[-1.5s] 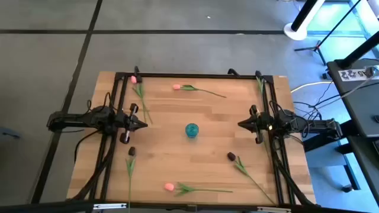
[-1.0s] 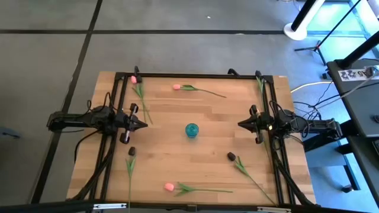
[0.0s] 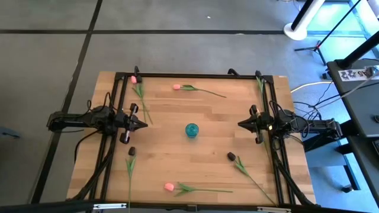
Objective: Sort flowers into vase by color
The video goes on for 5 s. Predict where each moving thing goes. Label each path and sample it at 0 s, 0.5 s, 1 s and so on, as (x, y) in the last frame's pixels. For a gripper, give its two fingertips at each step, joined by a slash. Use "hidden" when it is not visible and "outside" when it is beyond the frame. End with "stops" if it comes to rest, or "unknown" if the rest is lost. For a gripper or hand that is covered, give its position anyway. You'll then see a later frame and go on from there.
pink tulip: (140, 96) (140, 96) (140, 96) (140, 96) (140, 96) (140, 96) (141, 96) (143, 96) (148, 97) (150, 96) (153, 93)
black tulip: (142, 96) (142, 96) (142, 96) (142, 96) (142, 96) (142, 96) (143, 96) (144, 96) (148, 96) stops
robot's left gripper: (147, 126)/(147, 126) (147, 126)/(147, 126) (130, 112)/(130, 112) (148, 91)/(148, 91) (144, 79)/(144, 79) (136, 89)/(140, 89) (136, 91)/(139, 91) (139, 92)/(142, 92) (143, 92)/(147, 92) (146, 92)/(148, 92) (152, 86)/(152, 86)

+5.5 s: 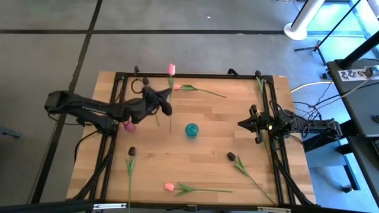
pink tulip: (171, 90) (182, 101) (174, 99) (154, 91) (140, 87) (136, 89) (133, 88) stops
robot's left gripper: (171, 89)/(171, 89) (182, 105)/(182, 105) (175, 103)/(175, 103) (145, 87)/(145, 87) (140, 95)/(140, 95) (134, 93)/(134, 93) stops
robot's right gripper: (238, 125)/(238, 124) (238, 125)/(238, 124) (238, 125)/(238, 124) (238, 125)/(238, 124) (238, 125)/(238, 124) (238, 125)/(238, 124) (238, 125)/(238, 124) (238, 125)/(238, 124) (238, 125)/(238, 124) (238, 122)/(238, 121) (243, 118)/(243, 117)

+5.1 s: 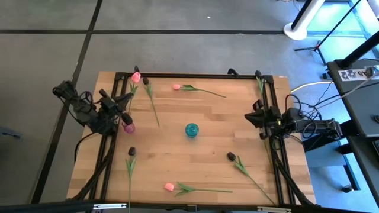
pink tulip: (133, 89) (135, 96) (136, 102) (135, 108) (131, 109) (131, 104) (132, 105) (132, 107) (134, 114) (131, 114) (127, 114)
robot's left gripper: (132, 94)/(132, 94) (134, 100)/(134, 100) (134, 106)/(134, 106) (133, 112)/(133, 112) (129, 111)/(129, 111) (129, 107)/(129, 107) (131, 110)/(131, 110) (130, 108)/(130, 108) (131, 115)/(131, 118) (127, 115)/(126, 119) (127, 121)/(126, 124)
robot's right gripper: (245, 117)/(244, 116) (237, 116)/(237, 107) (196, 113)/(197, 102) (170, 115)/(171, 105) (170, 116)/(171, 107) (171, 120)/(172, 110) (172, 122)/(172, 113) (175, 133)/(173, 124) (177, 140)/(175, 130) stops

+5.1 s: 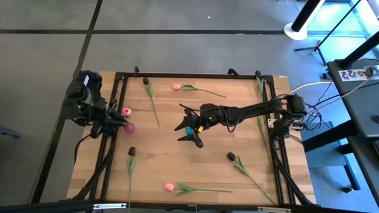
pink tulip: (189, 189) (189, 189) (189, 189) (189, 189) (189, 189) (189, 189) (189, 189) (189, 189) (188, 173) (194, 170) (191, 169)
robot's left gripper: (126, 123)/(125, 126) (119, 119)/(117, 122) (111, 131)/(108, 135) (128, 164)/(125, 168) (147, 194)/(145, 198) (160, 197)/(159, 201) (165, 192)/(164, 196) (167, 181)/(167, 184) (164, 167)/(165, 174) (178, 161)/(179, 168) (186, 162)/(185, 171)
robot's right gripper: (177, 140)/(175, 131) (177, 139)/(175, 129) (180, 145)/(176, 134) (184, 157)/(181, 146) (193, 169)/(189, 159) (202, 192)/(200, 181) (205, 190)/(204, 183) (204, 184)/(204, 183) (207, 170)/(207, 170) (212, 170)/(212, 170) (202, 167)/(202, 167)

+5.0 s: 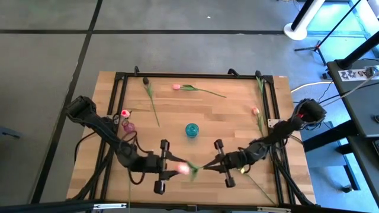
pink tulip: (191, 169) (182, 162) (174, 155) (157, 158) (153, 172) (138, 157) (119, 134) (109, 119) (110, 104) (113, 91) (115, 93)
robot's left gripper: (186, 162)/(185, 171) (182, 159)/(181, 168) (178, 156)/(178, 160) (168, 154)/(168, 155) (159, 191)/(159, 191) (142, 155)/(142, 155) (121, 134)/(120, 134) (115, 126)/(114, 126) (116, 105)/(116, 105) (120, 98)/(120, 98) (121, 98)/(121, 98)
robot's right gripper: (202, 167)/(202, 167) (194, 164)/(194, 164) (191, 159)/(191, 159) (195, 166)/(192, 154) (196, 171)/(193, 158) (195, 169)/(193, 157) (193, 158)/(193, 146) (193, 154)/(194, 142) (193, 148)/(196, 137) stops

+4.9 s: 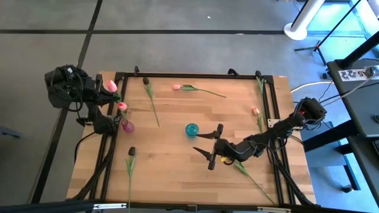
pink tulip: (115, 93) (117, 96) (118, 102) (120, 107) (123, 108) stops
pink tulip: (194, 89) (194, 89) (194, 89) (194, 89) (194, 89) (194, 89) (196, 89) (198, 94) (204, 119) stops
robot's left gripper: (121, 98)/(121, 99) (122, 102)/(122, 102) (122, 104)/(122, 106) (119, 107)/(118, 111) (111, 102)/(109, 106) (111, 76)/(112, 81) (112, 75)/(112, 79) (115, 81)/(116, 85) (117, 82)/(117, 87) (117, 84)/(118, 89) (119, 87)/(119, 92)
robot's right gripper: (193, 147)/(196, 136) (193, 147)/(196, 136) (192, 153)/(194, 141) (191, 150)/(193, 138) (188, 115)/(193, 107) (204, 96)/(208, 89) (210, 96)/(213, 92) (216, 108)/(216, 108) (205, 123)/(208, 118) (199, 119)/(202, 114) (200, 110)/(200, 109)

